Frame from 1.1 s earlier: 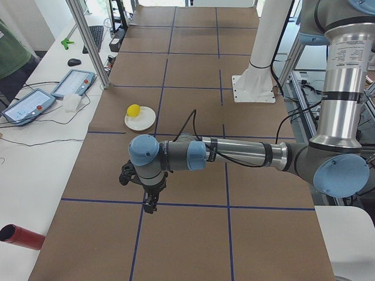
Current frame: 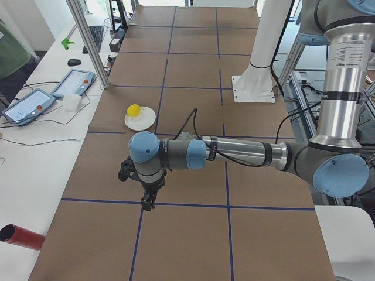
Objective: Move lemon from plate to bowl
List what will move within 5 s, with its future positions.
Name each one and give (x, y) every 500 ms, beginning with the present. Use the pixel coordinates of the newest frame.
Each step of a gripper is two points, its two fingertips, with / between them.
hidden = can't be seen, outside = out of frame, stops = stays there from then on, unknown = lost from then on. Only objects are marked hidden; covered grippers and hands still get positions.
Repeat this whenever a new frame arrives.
black robot gripper: (146, 210)/(149, 201) (128, 167)/(131, 160) (119, 128)/(122, 122) (124, 106)/(125, 101) (129, 103)/(130, 98) (136, 109)/(137, 104) (139, 112)/(139, 107) (138, 114)/(139, 109) (138, 114)/(139, 108) (139, 112)/(139, 106) (140, 111)/(141, 105)

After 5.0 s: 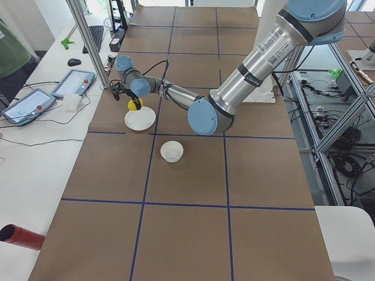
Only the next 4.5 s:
yellow lemon: (135, 104) (154, 118) (170, 130) (170, 140) (170, 146) (172, 146) (172, 147) (172, 148) hidden hidden
black robot gripper: (139, 109)/(139, 104) (156, 124)/(157, 117) (170, 137)/(172, 130) (170, 147)/(171, 139) (170, 153)/(171, 146) (170, 152)/(172, 145) (167, 154)/(168, 147) (163, 157)/(165, 150) (162, 181)/(164, 174) (161, 201)/(163, 193)

